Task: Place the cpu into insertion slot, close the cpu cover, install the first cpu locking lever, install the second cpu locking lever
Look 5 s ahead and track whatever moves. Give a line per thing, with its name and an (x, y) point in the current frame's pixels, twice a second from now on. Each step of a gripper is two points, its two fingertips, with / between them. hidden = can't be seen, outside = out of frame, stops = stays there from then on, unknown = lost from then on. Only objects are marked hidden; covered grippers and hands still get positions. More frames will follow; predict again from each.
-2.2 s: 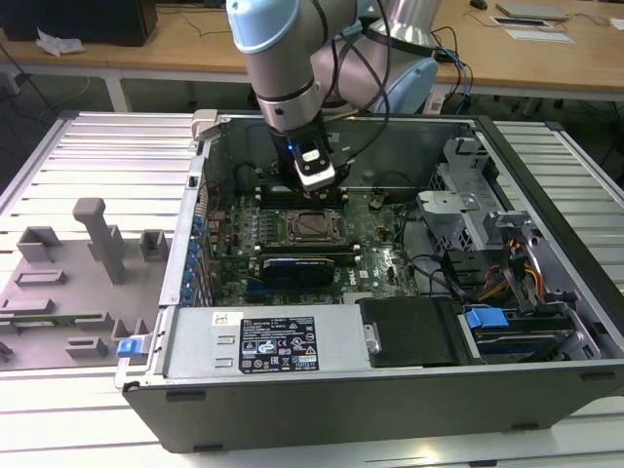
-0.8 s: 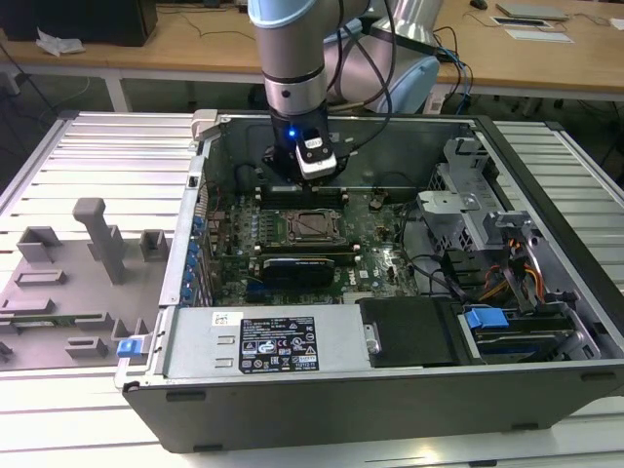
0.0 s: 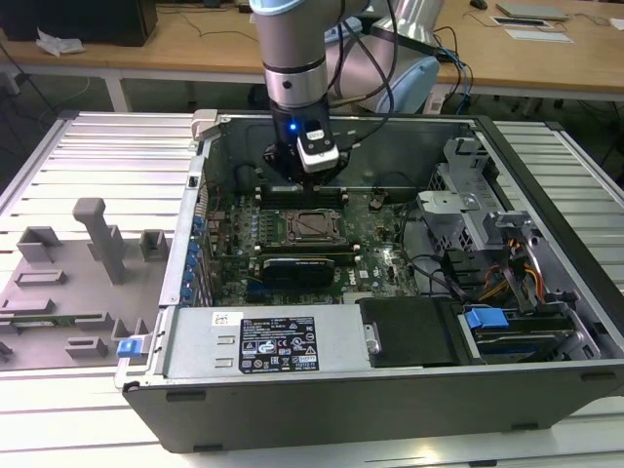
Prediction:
gripper: (312, 200)/(311, 200) (318, 199)/(317, 199) (319, 202)/(319, 202) (319, 203)/(318, 203) (319, 202)/(319, 202) (319, 206)/(319, 206) (320, 211)/(320, 211) stops

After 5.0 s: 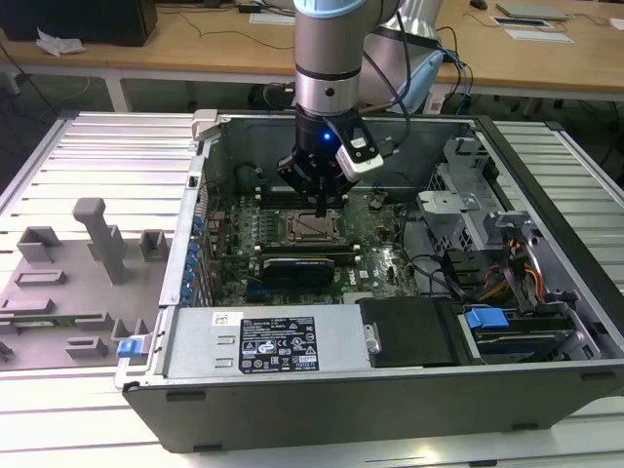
gripper: (321, 214)/(320, 214) (320, 214)/(320, 214) (320, 214)/(320, 214) (320, 214)/(320, 214) (320, 213)/(320, 213) (321, 207)/(321, 207) (321, 207)/(321, 207) (322, 213)/(322, 213) (323, 221)/(323, 221) (322, 225)/(322, 225) (320, 228)/(320, 228)

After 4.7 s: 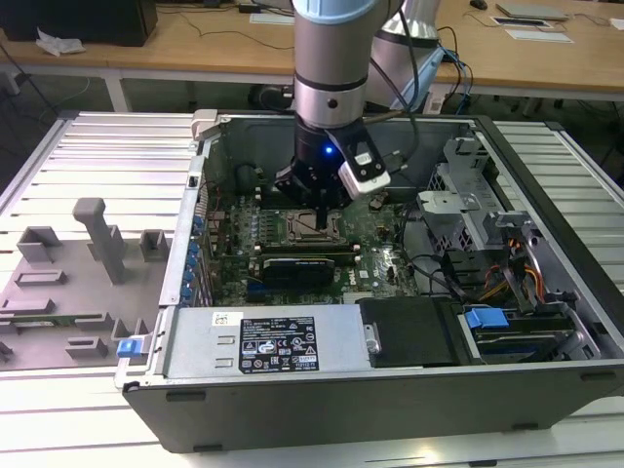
gripper: (321, 225)/(321, 225) (319, 229)/(319, 229) (315, 229)/(314, 229) (314, 230)/(313, 230) (309, 231)/(309, 231) (306, 234)/(306, 234) (303, 236)/(302, 236) (299, 238)/(298, 238) (294, 240)/(294, 240) (289, 240)/(289, 240) (288, 242)/(287, 242)

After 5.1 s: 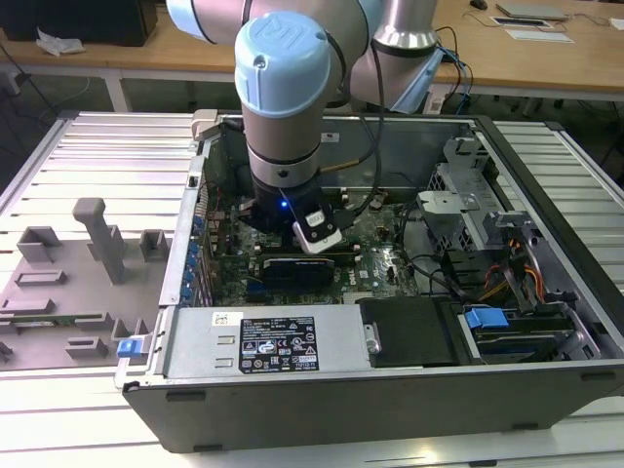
gripper: (288, 242)/(287, 242) (286, 243)/(285, 243) (285, 240)/(285, 240) (285, 240)/(285, 240) (285, 240)/(285, 240) (286, 235)/(285, 235) (287, 231)/(286, 231) (292, 234)/(292, 234) (309, 234)/(309, 234) (313, 225)/(312, 225) (315, 219)/(315, 219)

